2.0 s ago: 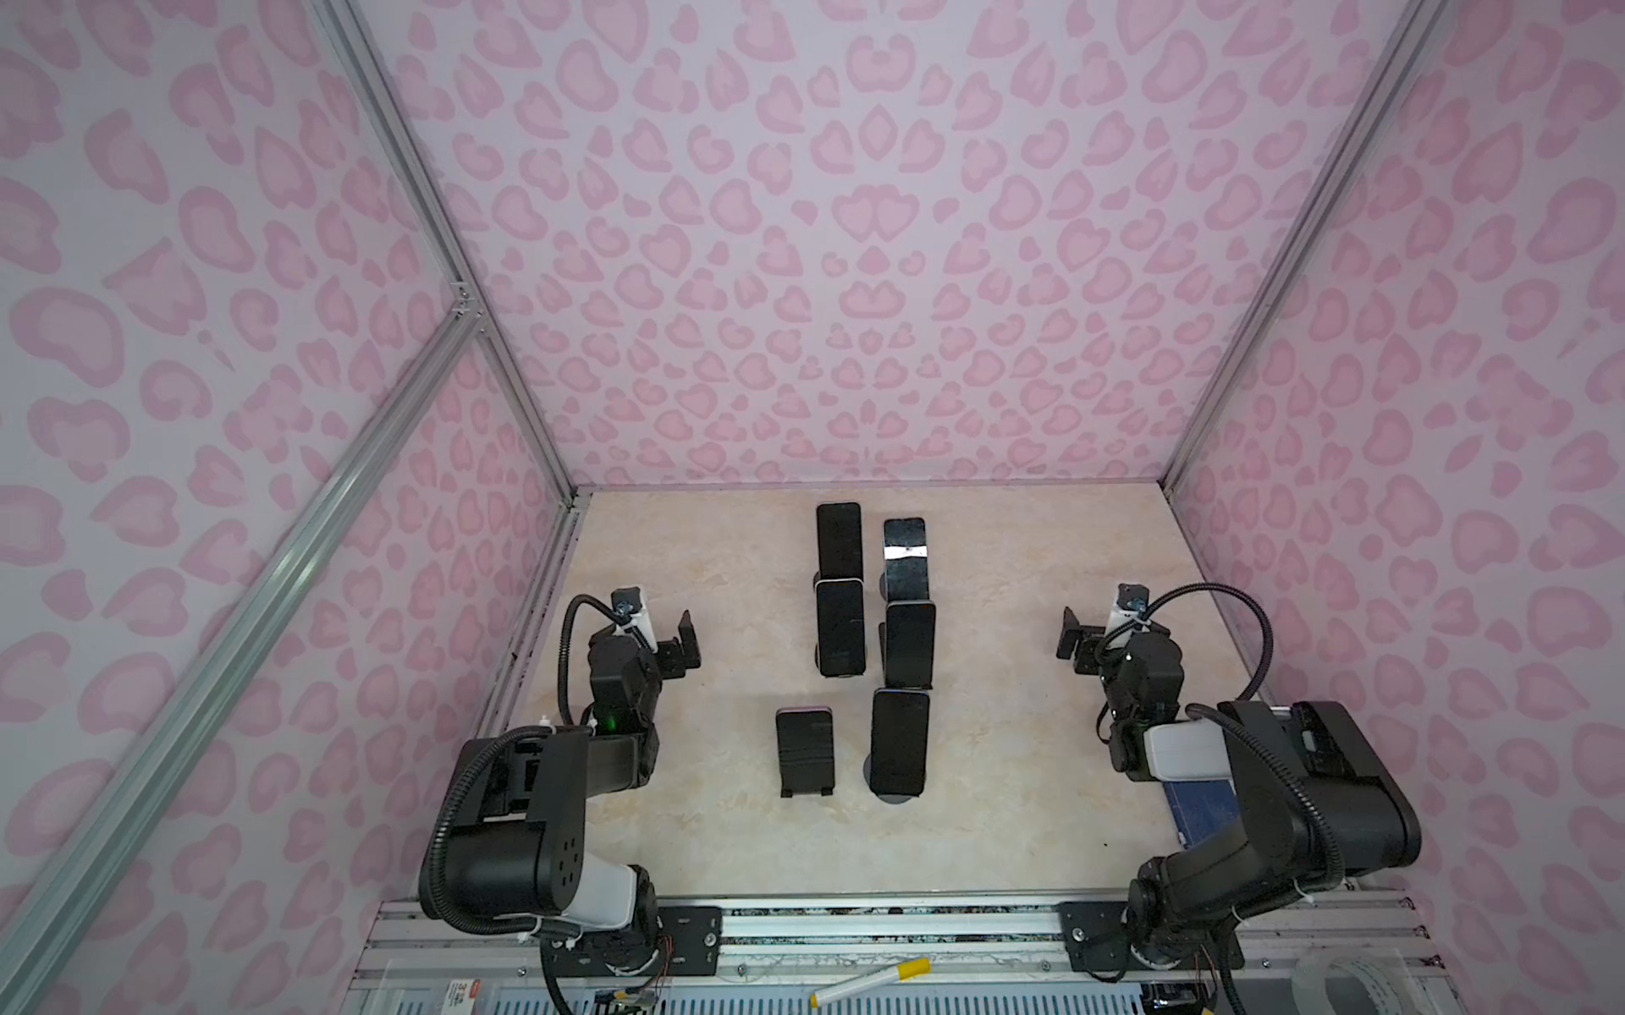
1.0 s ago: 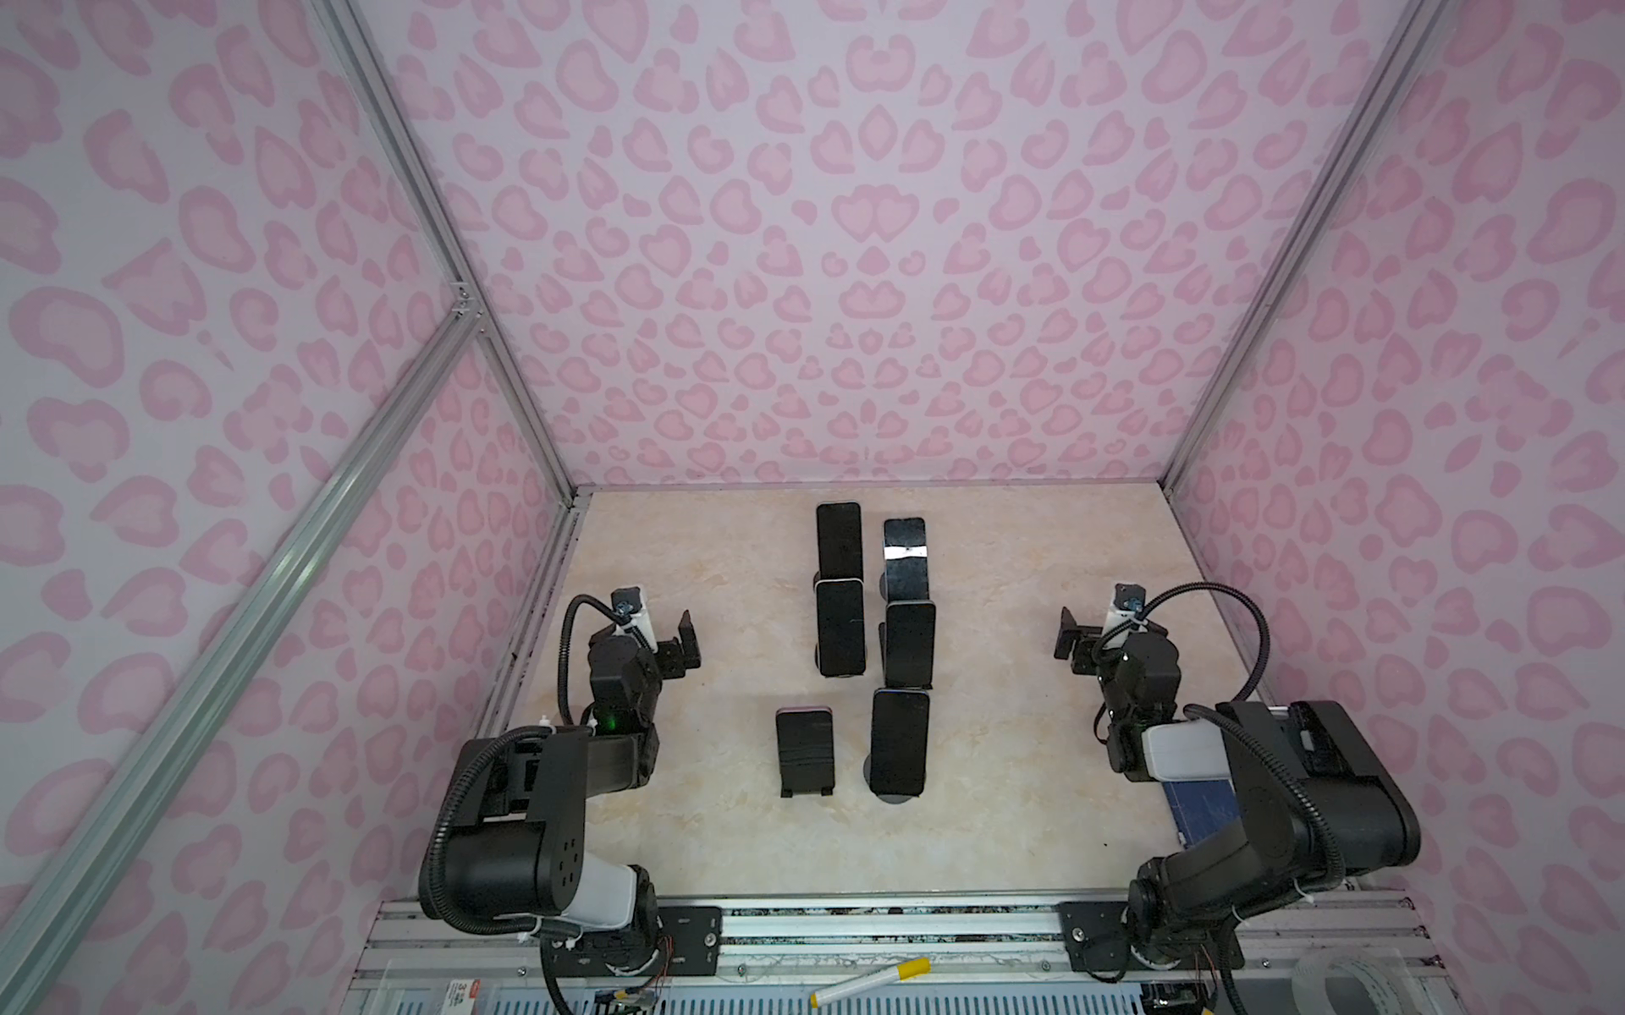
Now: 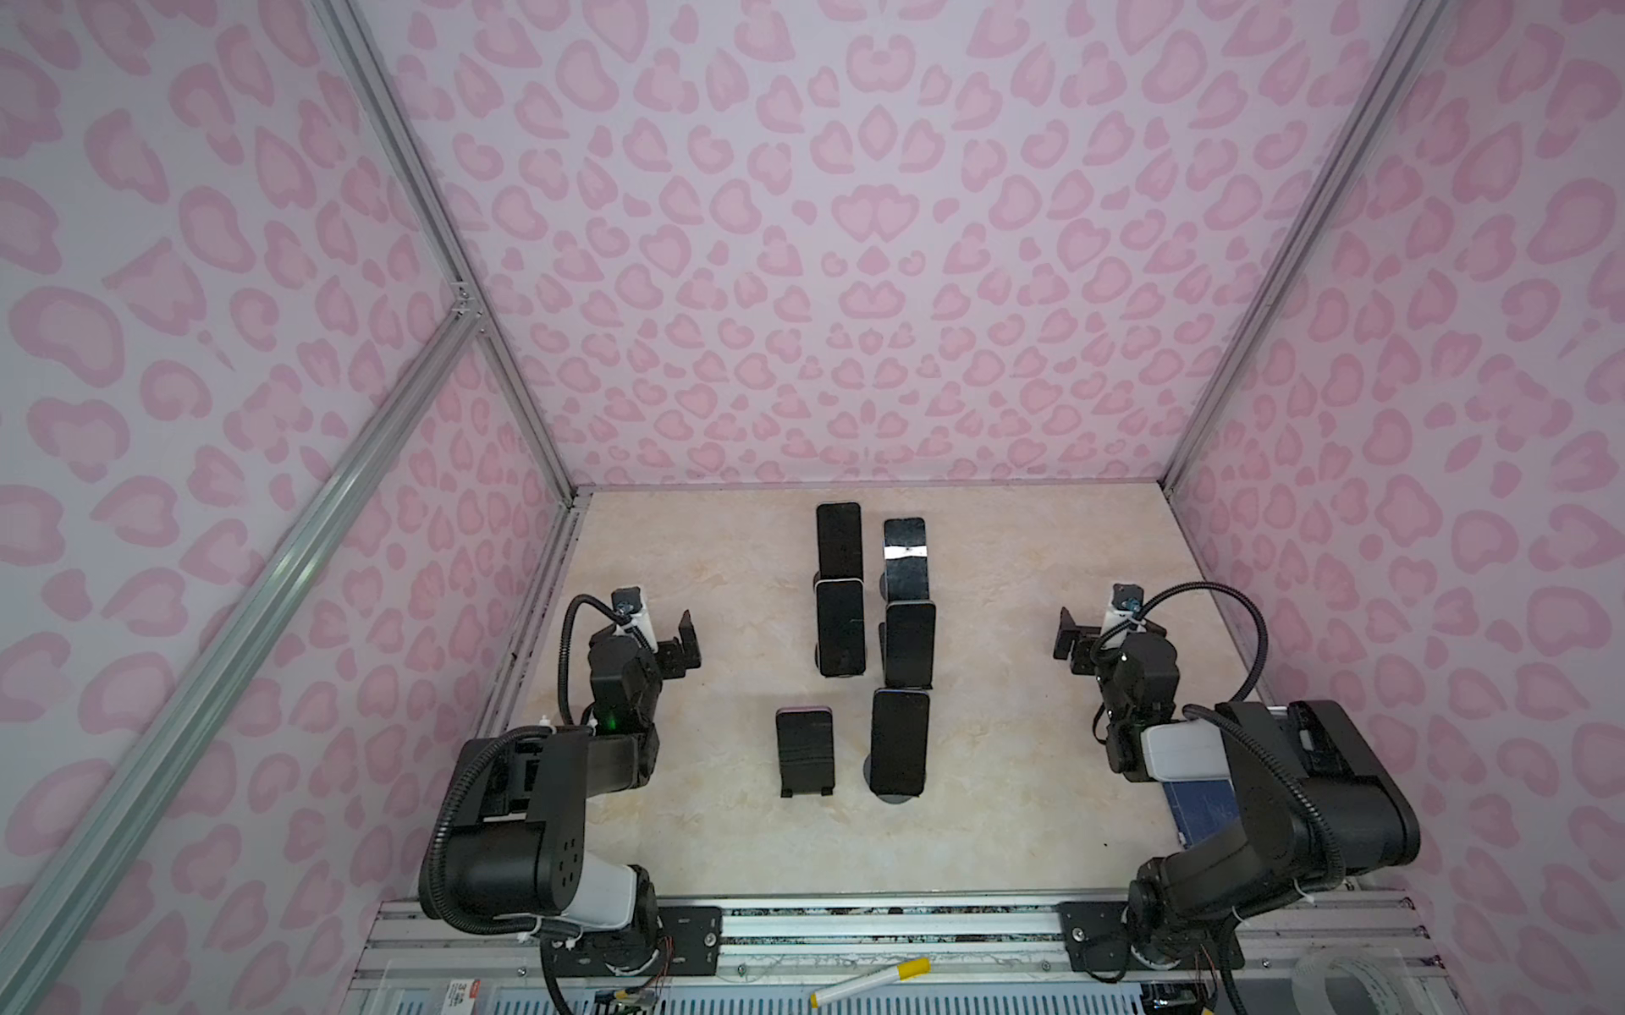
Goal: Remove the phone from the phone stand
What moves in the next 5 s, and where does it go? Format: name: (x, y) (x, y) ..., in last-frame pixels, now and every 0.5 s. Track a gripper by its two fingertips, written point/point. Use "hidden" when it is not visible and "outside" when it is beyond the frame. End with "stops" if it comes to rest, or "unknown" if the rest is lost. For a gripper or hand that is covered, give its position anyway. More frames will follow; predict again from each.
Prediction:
robot's left gripper: (626, 620)/(688, 615) (626, 620)/(688, 615) (626, 620)/(688, 615) (626, 620)/(688, 615) (626, 620)/(688, 615) (605, 581)/(673, 575) (593, 584)/(649, 551) (658, 661)/(699, 625) (688, 669)/(733, 641) stops
robot's right gripper: (1065, 611)/(1129, 614) (1065, 611)/(1130, 614) (1065, 611)/(1130, 614) (1065, 611)/(1130, 614) (1065, 611)/(1130, 614) (1078, 564)/(1149, 571) (1158, 594)/(1212, 637) (1017, 633)/(1079, 651) (873, 651)/(951, 654) (859, 667)/(936, 673) (862, 678)/(938, 683)

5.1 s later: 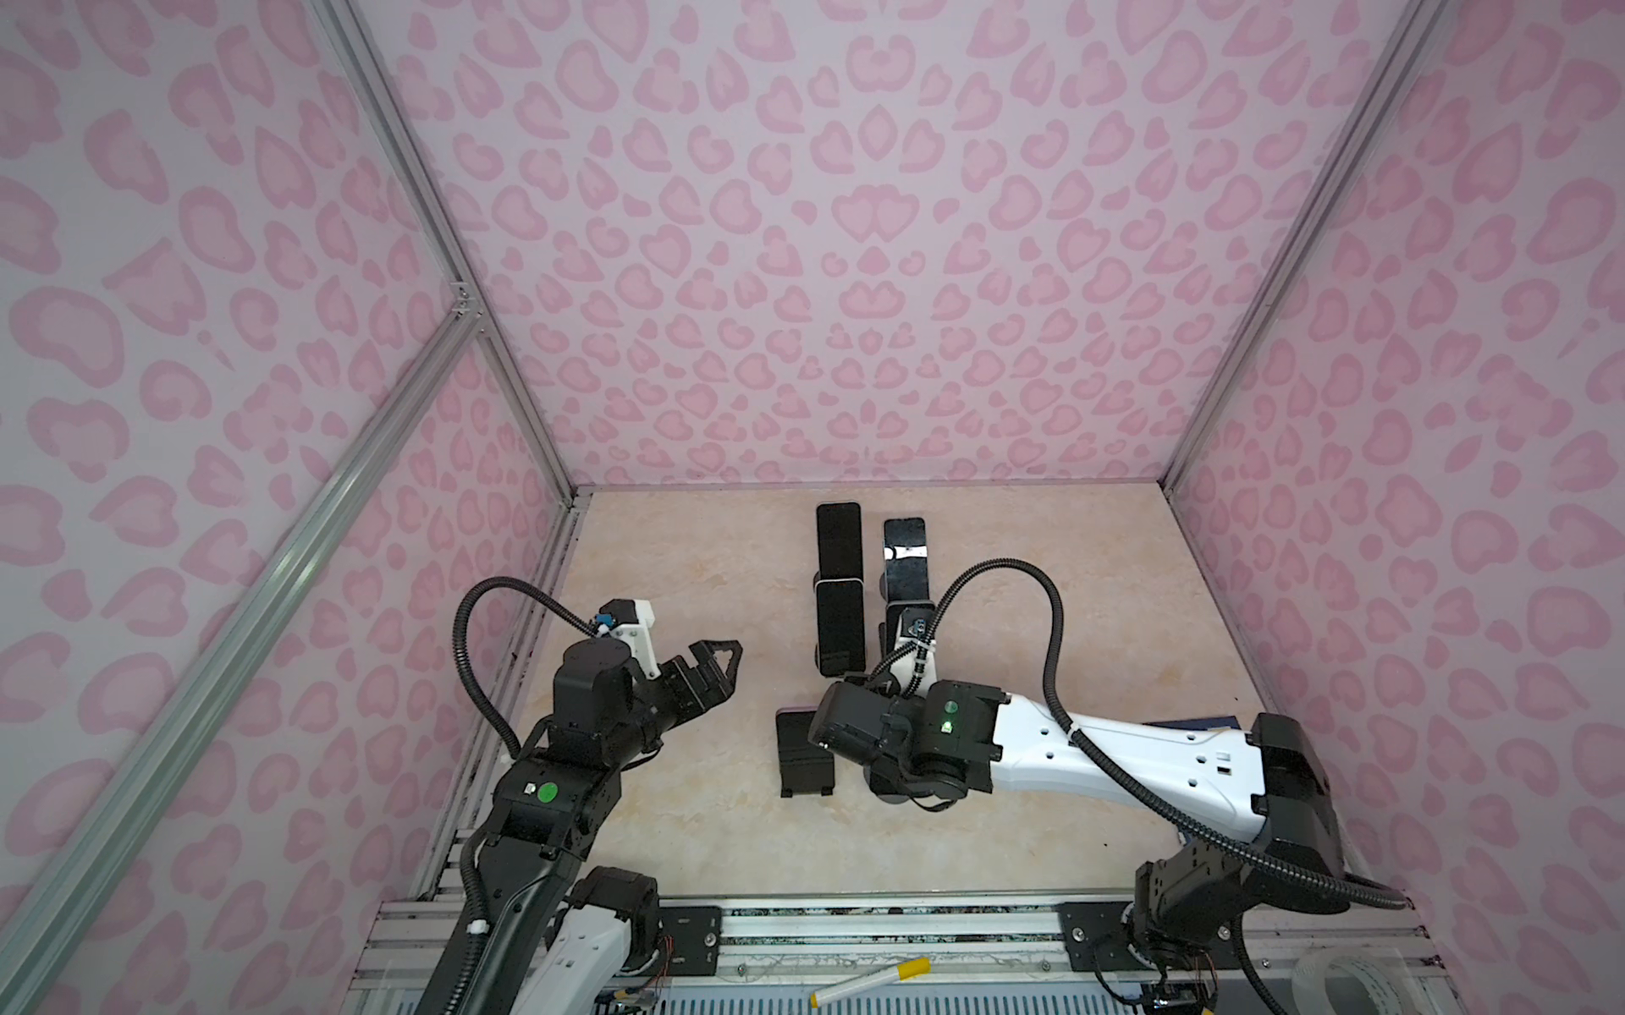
robot's left gripper: (690, 671)/(739, 646) (692, 674)/(741, 649) (693, 679)/(742, 653) (695, 684)/(743, 658) (695, 685)/(743, 659) (695, 686)/(743, 660) (695, 685)/(743, 659) (697, 673)/(745, 647) (705, 663)/(751, 639) (721, 637)/(766, 617) (770, 633)/(815, 624)

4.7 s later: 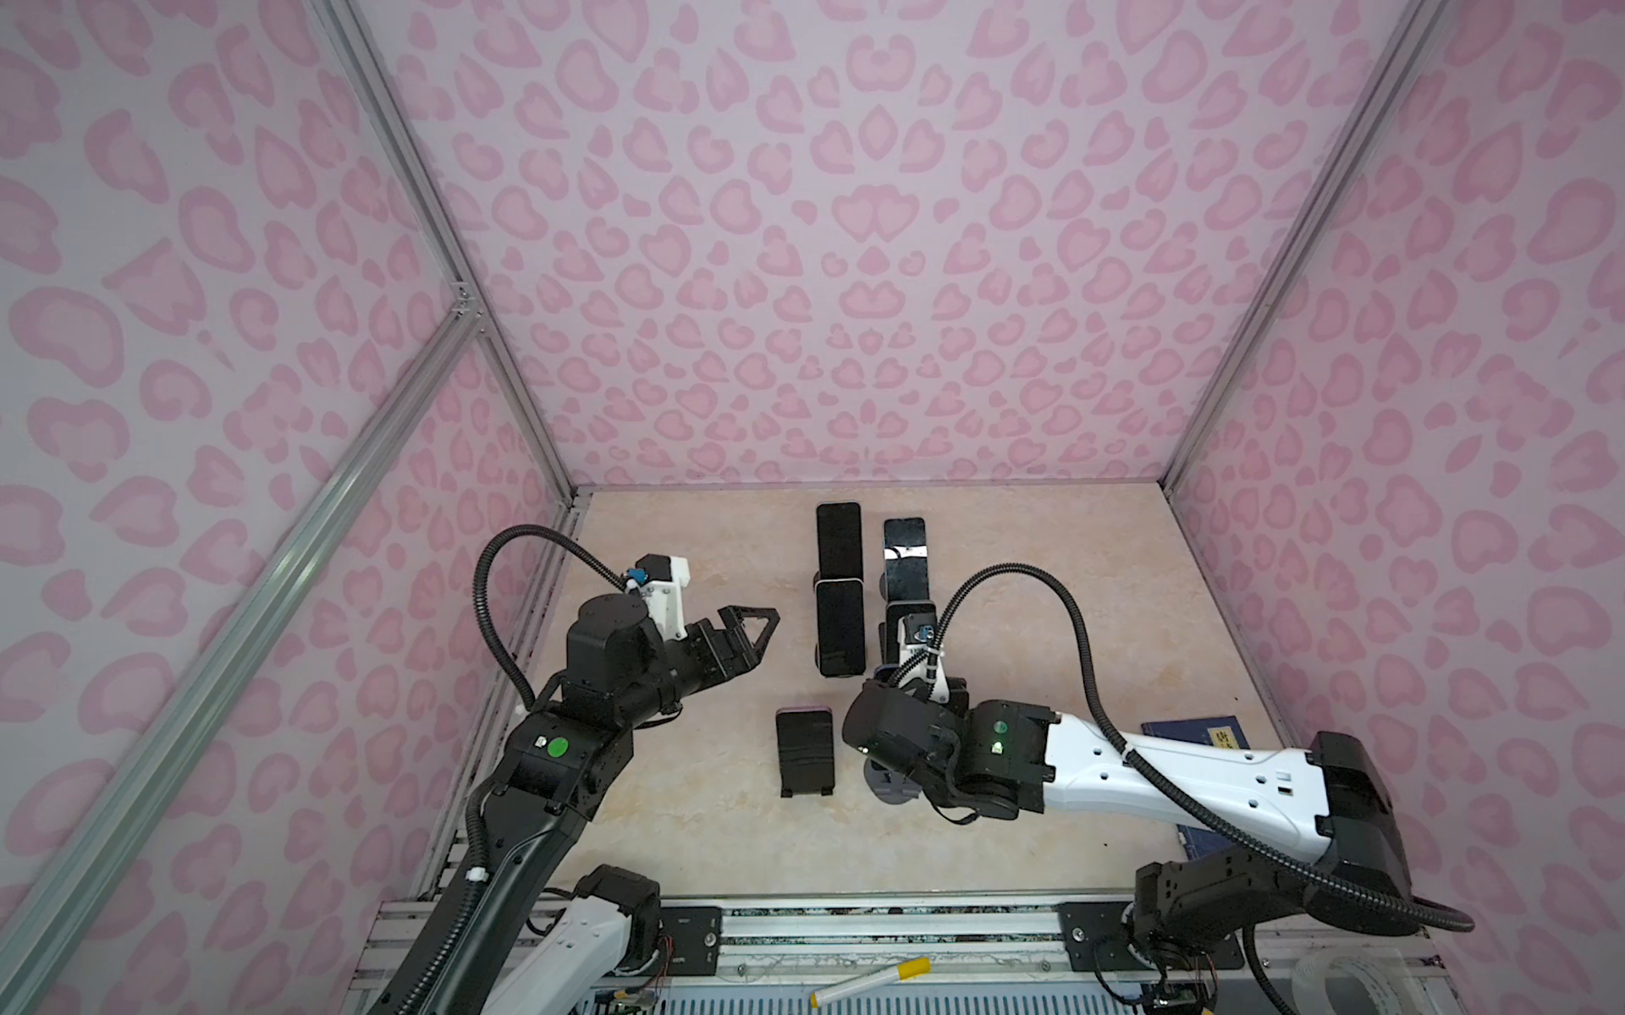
robot's left gripper: (733, 634)/(777, 615) (788, 633)/(835, 628) (800, 620)/(848, 618) (801, 619)/(850, 618) (783, 627)/(837, 623) (783, 633)/(837, 625) stops
robot's right gripper: (871, 683)/(926, 679) (917, 658)/(972, 655) (990, 655)/(1044, 655) (1004, 648)/(1054, 649) (986, 647)/(1033, 647) (973, 645)/(1017, 644) (972, 652)/(1015, 652) stops

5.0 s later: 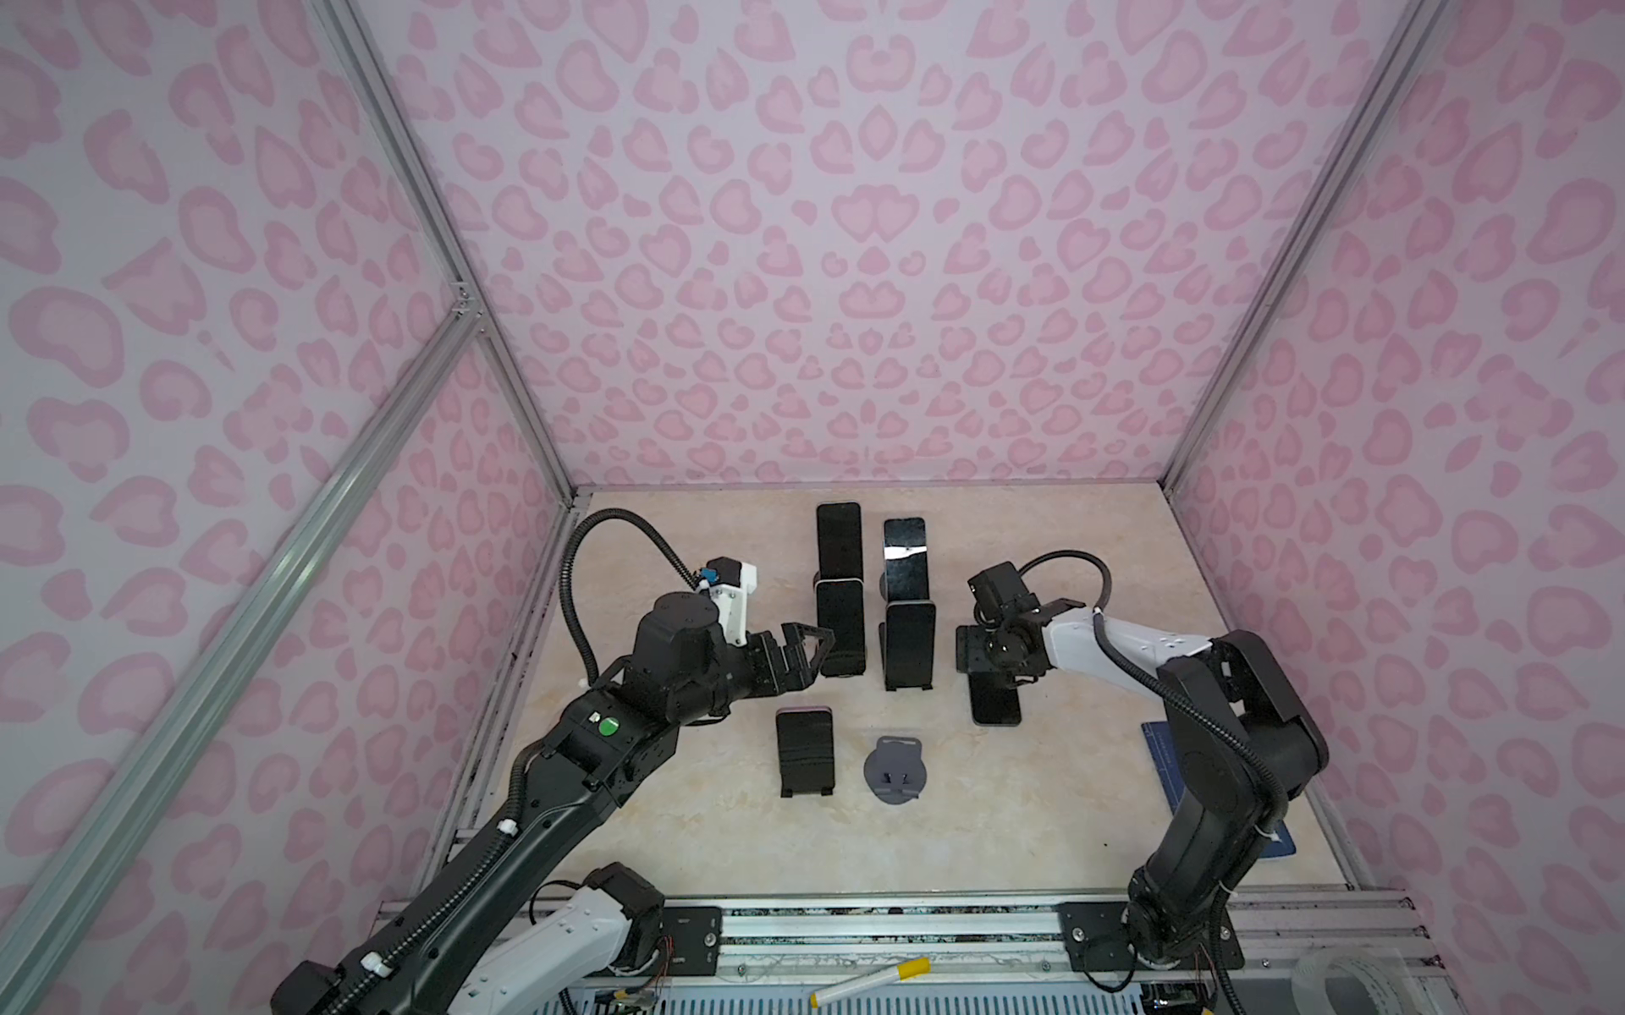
grey round-base phone stand: (894, 769) (894, 769) hidden hidden hidden hidden hidden hidden (1063, 637) (1090, 589) (1104, 577)
robot's left gripper: (779, 644)/(833, 637) (748, 645)/(805, 637) (711, 683)/(766, 668) (705, 687)/(761, 674) (707, 690)/(767, 676) (716, 682)/(777, 666) (723, 652)/(785, 638) (731, 606)/(796, 594) (744, 596)/(809, 584) (745, 605)/(806, 588) (735, 605)/(793, 585)
robot's right gripper: (961, 655)/(1011, 657) (966, 638)/(1025, 640) (874, 723)/(944, 721) (855, 739)/(926, 744) (865, 747)/(923, 754) (878, 743)/(919, 747) (888, 737)/(929, 736) (982, 691)/(1024, 694) (1057, 609)/(1096, 620) (1087, 555)/(1122, 566) (1090, 557)/(1127, 570)

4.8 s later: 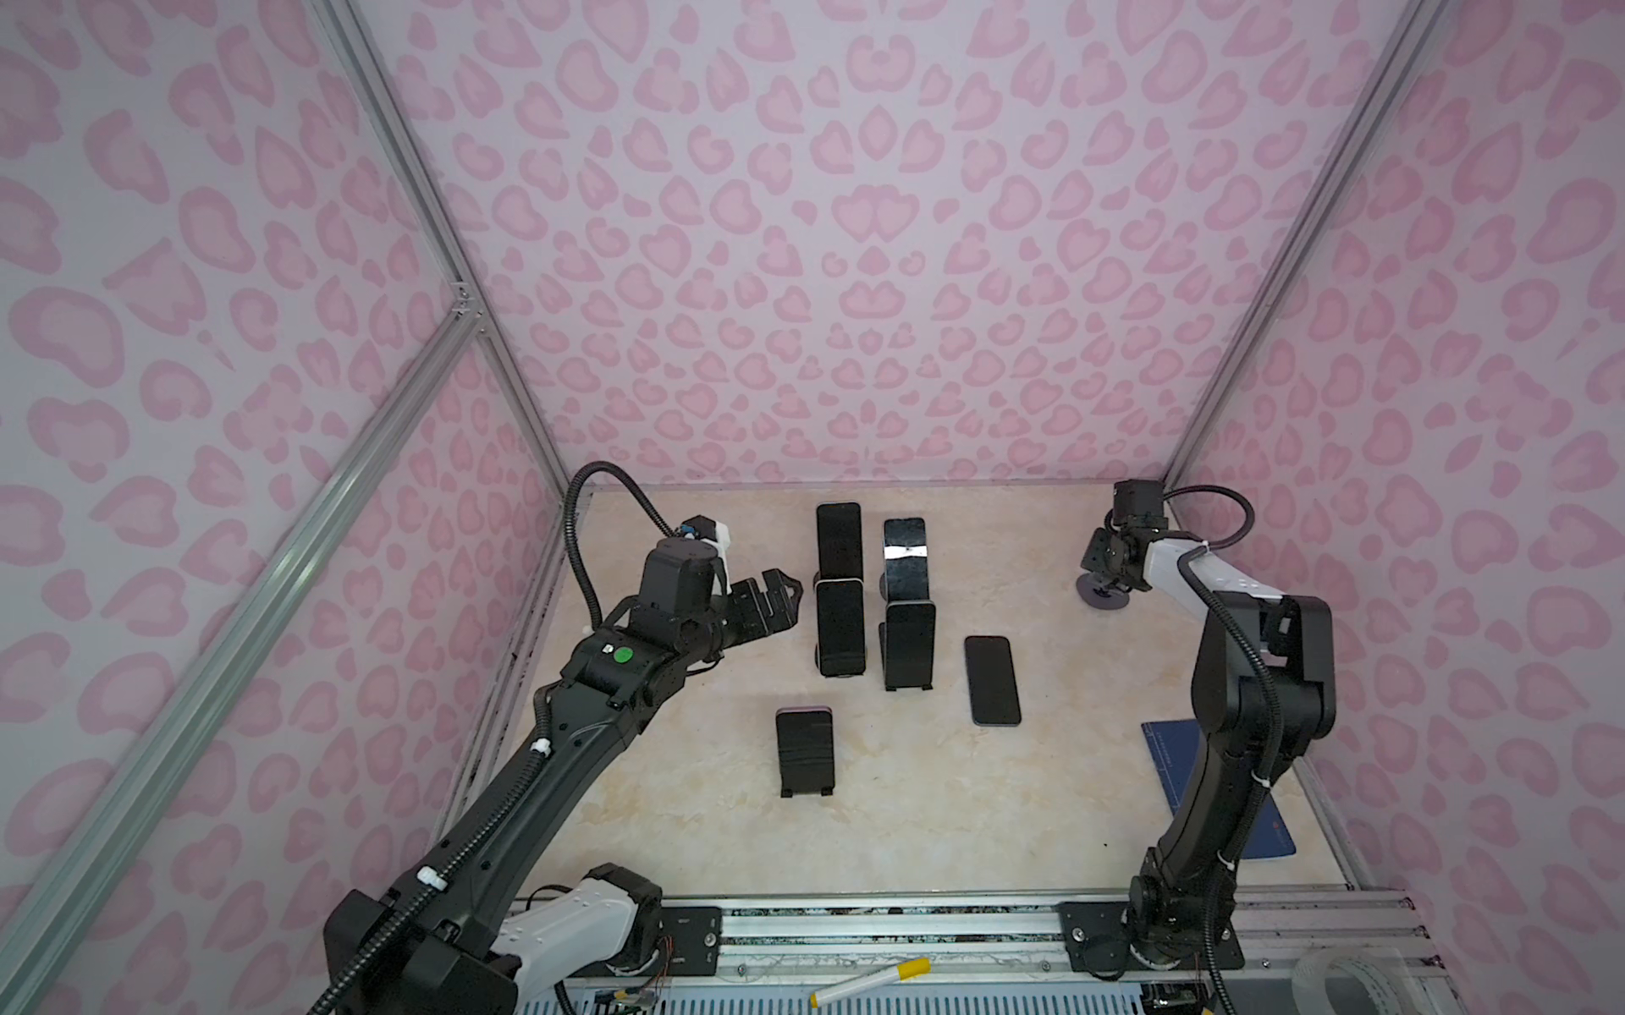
robot's left gripper: (741, 605)/(800, 587) (737, 607)/(795, 587) (733, 601)/(791, 583) (709, 598)/(768, 579) (690, 591)/(752, 571) (660, 593)/(725, 572) (637, 595)/(700, 566) (658, 588)/(715, 562) (708, 588)/(758, 567) (721, 593)/(769, 573) (713, 606)/(779, 593)
robot's right gripper: (1095, 556)/(1128, 567) (1088, 557)/(1140, 575) (1055, 556)/(1111, 572) (1019, 620)/(1073, 627) (1006, 631)/(1064, 639) (992, 638)/(1046, 646) (980, 655)/(1032, 663) (975, 662)/(1032, 671) (904, 622)/(974, 625) (849, 634)/(920, 626) (909, 648)/(984, 647)

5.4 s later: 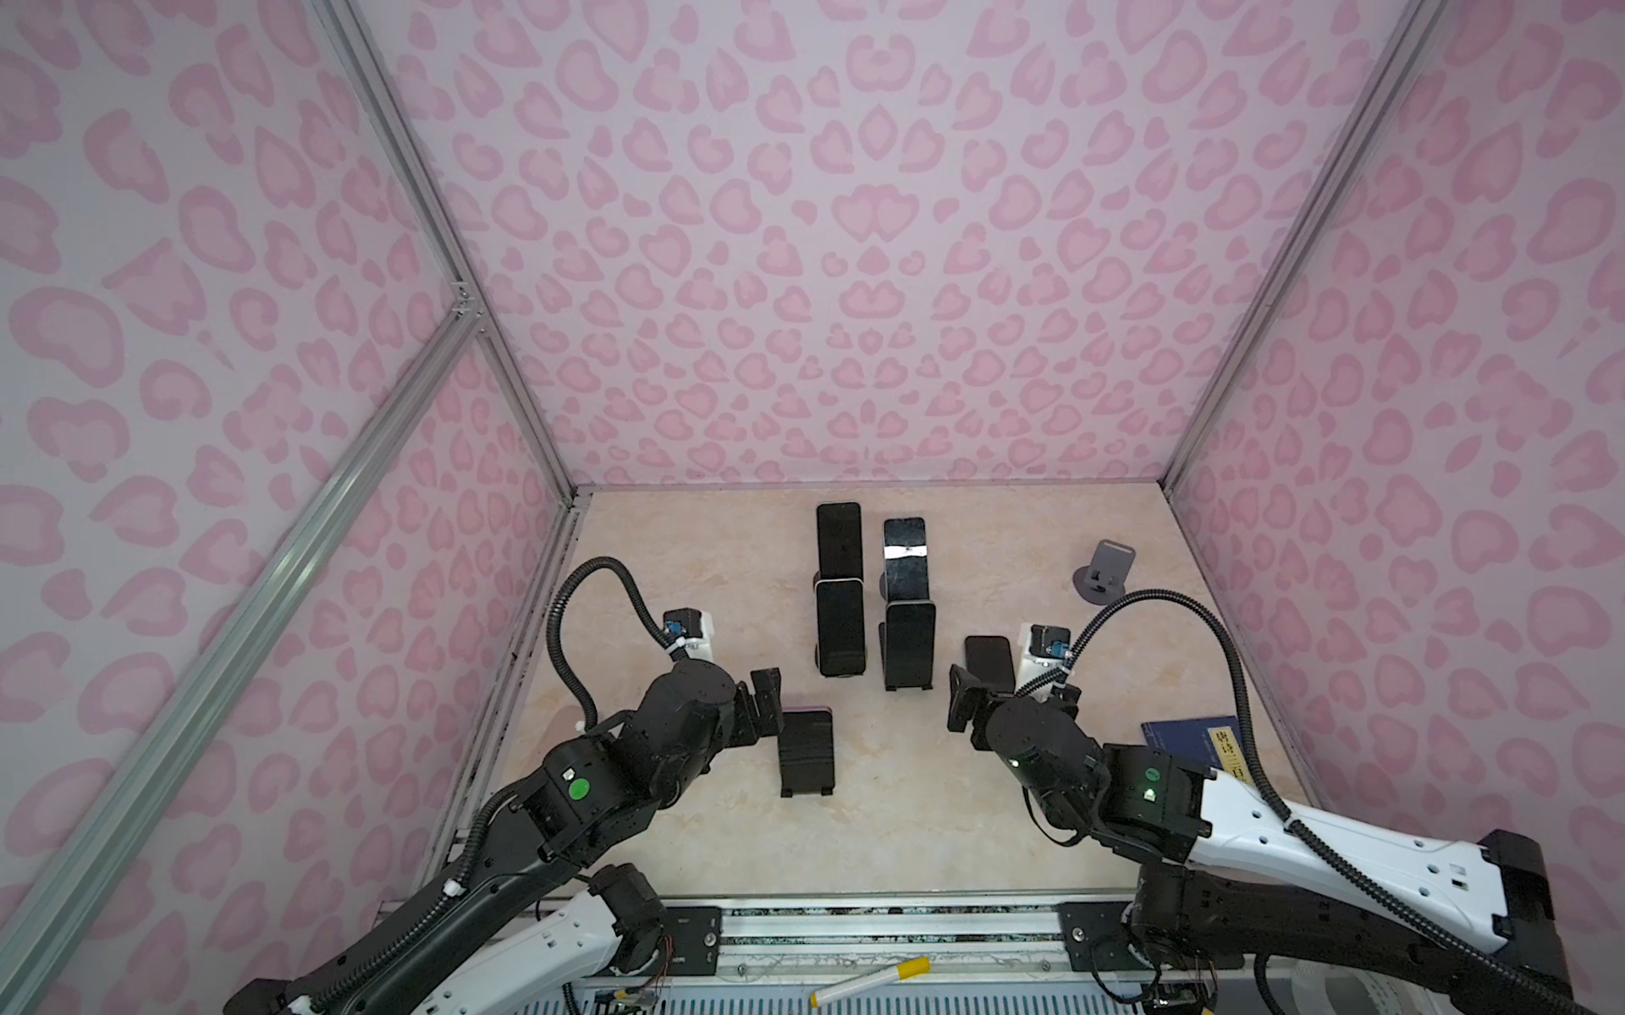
black phone with pink edge: (805, 749) (805, 749) (805, 749) (805, 749) (805, 749) (805, 749) (805, 749) (805, 749) (806, 747) (839, 725) (878, 698)
robot's left gripper: (706, 682)/(777, 672) (657, 638)/(732, 624) (650, 638)/(721, 621) (658, 641)/(727, 625) (664, 638)/(731, 623) (664, 639)/(731, 623) (664, 639)/(731, 624) (667, 642)/(733, 627) (668, 643)/(734, 627) (669, 642)/(735, 626) (685, 642)/(748, 629)
robot's right gripper: (952, 670)/(1022, 674) (817, 719)/(889, 704) (769, 717)/(844, 708) (768, 713)/(843, 707) (765, 714)/(837, 708) (766, 715)/(833, 711) (774, 717)/(834, 715) (776, 724)/(830, 719) (776, 724)/(829, 716) (792, 700)/(847, 690) (892, 657)/(947, 648)

